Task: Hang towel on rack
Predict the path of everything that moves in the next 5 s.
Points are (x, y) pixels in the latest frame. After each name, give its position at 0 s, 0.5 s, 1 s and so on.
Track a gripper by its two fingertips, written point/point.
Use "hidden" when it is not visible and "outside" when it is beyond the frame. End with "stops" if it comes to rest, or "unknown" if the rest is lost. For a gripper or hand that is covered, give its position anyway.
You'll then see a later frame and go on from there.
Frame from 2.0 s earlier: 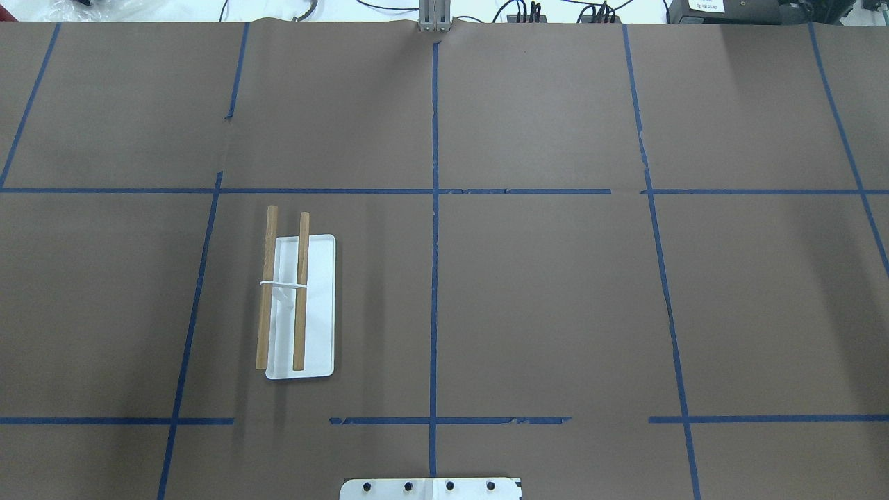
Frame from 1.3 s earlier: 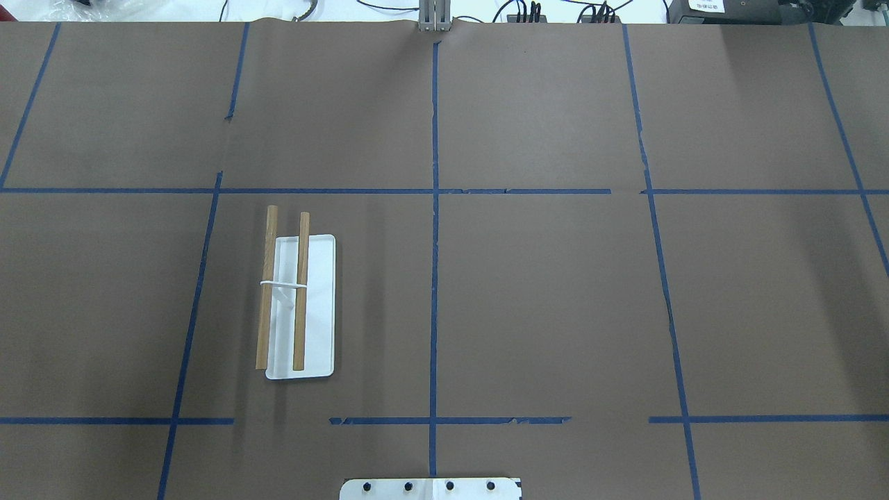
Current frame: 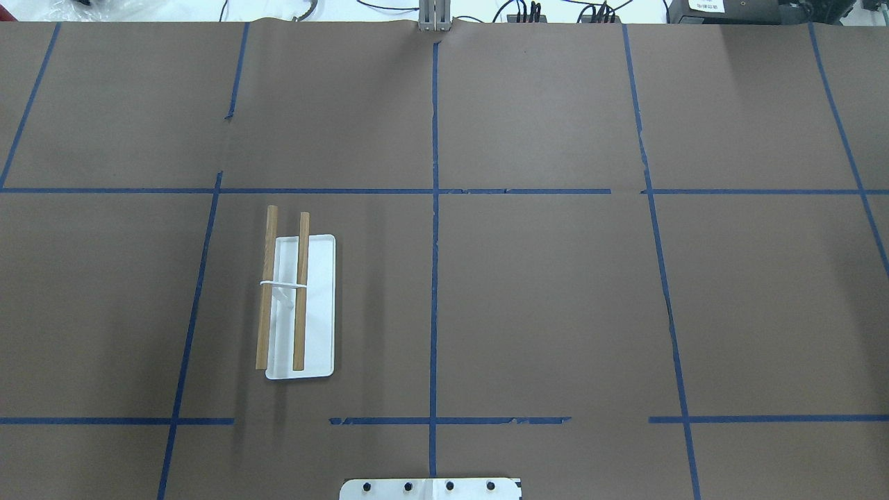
purple towel: hidden hidden hidden hidden hidden hidden hidden hidden (828, 210) (737, 188) (644, 185)
robot's left gripper: outside outside outside outside outside outside outside outside outside outside/(23, 86) (149, 109)/(194, 95)
robot's right gripper: outside outside outside outside outside outside outside outside outside (813, 129)/(813, 129) (640, 133)/(641, 133)

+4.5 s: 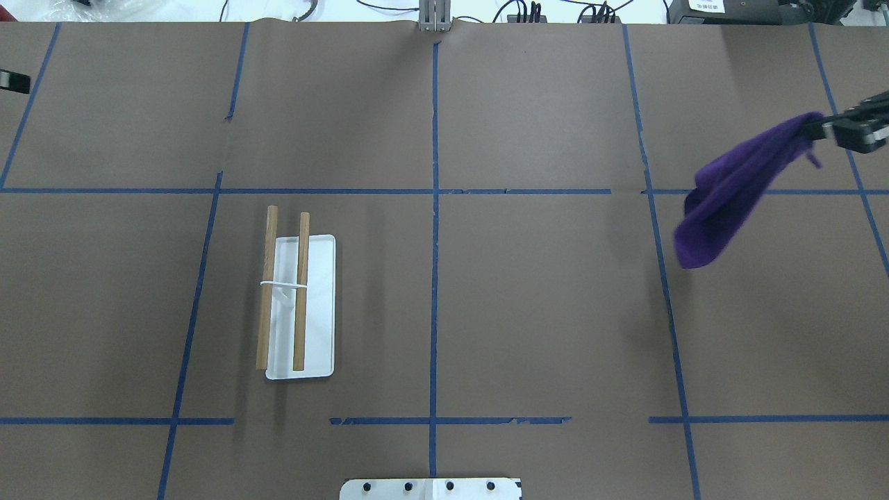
purple towel: (736, 187) (643, 185) (517, 189) (478, 192) (477, 185) (453, 190) (456, 197) (450, 203) (443, 206) stops
robot's left gripper: outside/(24, 86) (150, 109)/(196, 95) (294, 115)/(330, 85) (365, 149)/(402, 112) (404, 195)/(440, 159) (416, 198)/(451, 161) (412, 196)/(446, 161) (410, 194)/(444, 159) (413, 194)/(444, 163) (421, 188)/(429, 180) (426, 188)/(426, 188)
robot's right gripper: (812, 129)/(812, 129) (639, 133)/(640, 133) (560, 135)/(560, 135) (505, 139)/(505, 139) (493, 130)/(494, 130) (480, 139)/(481, 138) (477, 148)/(478, 148) (474, 153)/(475, 152) stops

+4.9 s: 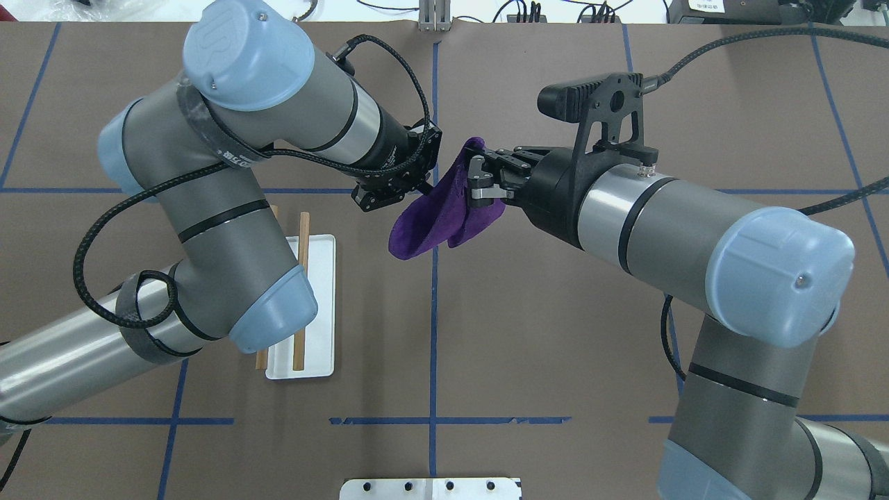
purple towel: (444, 208) (435, 233) (422, 251) (395, 262) (348, 273) (312, 267) (282, 257) (287, 258) stops
robot's left gripper: (426, 188)/(426, 188) (426, 189)/(426, 188) (392, 200)/(392, 199) (331, 217)/(331, 217) (241, 229)/(241, 229) (187, 233)/(188, 233) (177, 235)/(178, 235) (147, 218)/(171, 224) (49, 213)/(99, 215) outside outside
robot's right gripper: (470, 155)/(470, 154) (460, 172)/(485, 165) (470, 203)/(531, 183) (583, 183)/(643, 166) (715, 184)/(769, 158) (831, 199)/(884, 171) (888, 201)/outside outside outside outside outside

